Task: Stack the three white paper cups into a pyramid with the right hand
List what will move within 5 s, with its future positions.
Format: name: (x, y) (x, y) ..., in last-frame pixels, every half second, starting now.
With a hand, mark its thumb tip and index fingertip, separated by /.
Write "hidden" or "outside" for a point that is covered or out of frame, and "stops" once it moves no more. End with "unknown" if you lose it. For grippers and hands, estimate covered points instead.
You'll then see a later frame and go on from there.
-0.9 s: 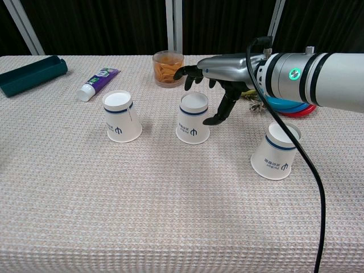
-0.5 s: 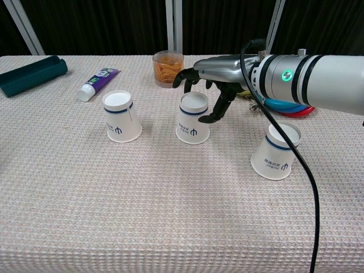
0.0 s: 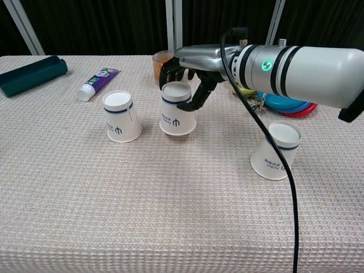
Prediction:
white paper cup: (177, 109) (157, 115) (146, 118) stops
white paper cup: (122, 117) (116, 116) (111, 116) stops
white paper cup: (276, 151) (276, 151) (276, 151) (276, 151) (276, 151) (276, 151) (275, 147) (231, 109) (144, 74) (122, 72) (122, 76)
five-fingered robot hand: (178, 106)/(162, 88) (157, 112)/(141, 92) (147, 118)/(128, 93) (169, 107)/(138, 61) (285, 133)/(244, 75) (300, 147)/(261, 104) (291, 147)/(260, 120) (243, 108)/(217, 87) (147, 68)/(127, 45) (121, 66)/(102, 41) (120, 71)/(101, 47)

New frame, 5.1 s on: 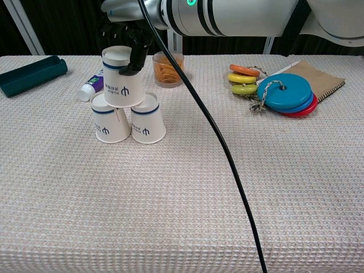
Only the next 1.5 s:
five-fingered robot hand: (121, 72)/(101, 49) (119, 72)/(96, 50) (131, 58)/(95, 15) (304, 32)/(284, 0)

